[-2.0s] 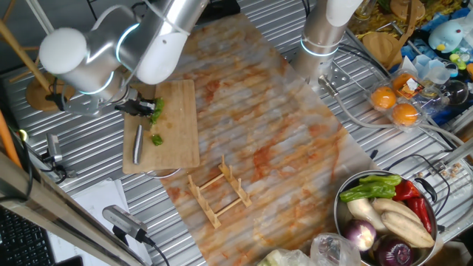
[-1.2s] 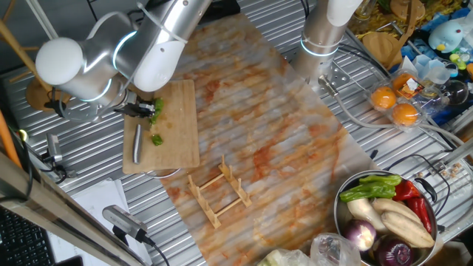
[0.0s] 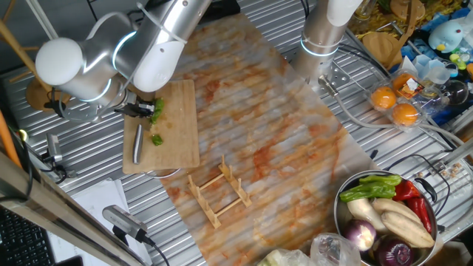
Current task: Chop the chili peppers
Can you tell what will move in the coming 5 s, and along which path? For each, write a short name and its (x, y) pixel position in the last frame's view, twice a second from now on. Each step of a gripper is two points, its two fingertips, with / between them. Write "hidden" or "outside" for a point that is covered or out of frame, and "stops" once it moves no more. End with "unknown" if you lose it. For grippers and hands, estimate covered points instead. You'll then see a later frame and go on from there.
steel cleaver knife: (144, 117) (147, 110) (150, 104) (148, 101) (145, 102) (145, 103) (146, 101) (145, 99) (143, 98) stops
gripper: (149, 115)/(145, 114) (149, 115)/(145, 114) (151, 103)/(150, 103) (149, 102)/(149, 102) (146, 104)/(146, 104) (147, 104)/(147, 104) (148, 103)/(148, 103) (148, 104)/(147, 104) (138, 101)/(138, 101) stops

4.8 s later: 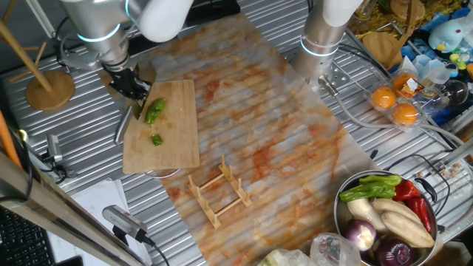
steel cleaver knife: (140, 96) (142, 96) (146, 98) (147, 98) (146, 98) (145, 98) (146, 98) (147, 100) (149, 102) (152, 104) (154, 104)
gripper: (141, 103)/(140, 103) (144, 102)/(143, 102) (147, 104)/(146, 104) (148, 104)/(147, 104) (146, 106)/(146, 106) (145, 103)/(145, 103) (146, 104)/(145, 104) (147, 105)/(147, 105) (149, 107)/(149, 107) (153, 111)/(152, 111) (154, 111)/(154, 111)

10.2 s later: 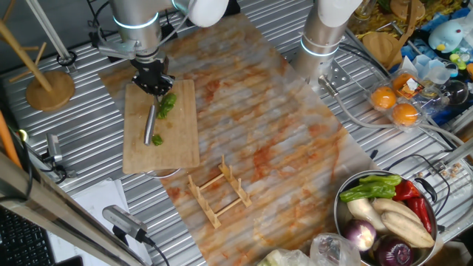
steel cleaver knife: (157, 96) (157, 95) (158, 94) (159, 93) (160, 94) (163, 92) (161, 89) (163, 90) (166, 89) stops

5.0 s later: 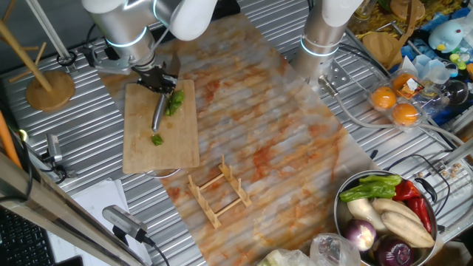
steel cleaver knife: (168, 88) (171, 92) (169, 93) (163, 96) (153, 97) (145, 99) (150, 97) (150, 98) (151, 99) (153, 99) (155, 100)
large green chili pepper piece: (175, 103) (177, 103) (176, 103) (169, 107) (161, 110) (156, 113) stops
gripper: (167, 96)/(167, 96) (171, 100)/(170, 100) (169, 100)/(169, 100) (162, 103)/(162, 103) (151, 106)/(151, 106) (145, 109)/(144, 109) (150, 106)/(150, 106) (148, 107)/(148, 107) (153, 106)/(153, 106) stops

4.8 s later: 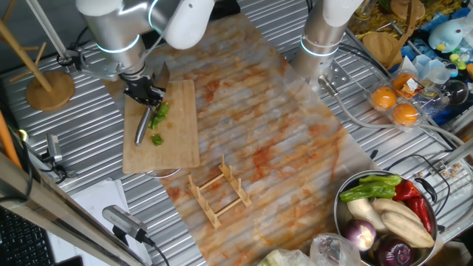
steel cleaver knife: (154, 100) (155, 100) (156, 99) (158, 98) (159, 97) (159, 97) (160, 96) (160, 95) (162, 94) (163, 93) (160, 96)
gripper: (153, 108)/(153, 108) (154, 108)/(154, 107) (155, 107)/(154, 106) (156, 106)/(156, 106) (159, 104)/(159, 104) (159, 104)/(158, 104) (158, 106)/(158, 106) (161, 105)/(161, 105) (163, 100)/(162, 100) (160, 104)/(160, 104) (156, 108)/(156, 108)

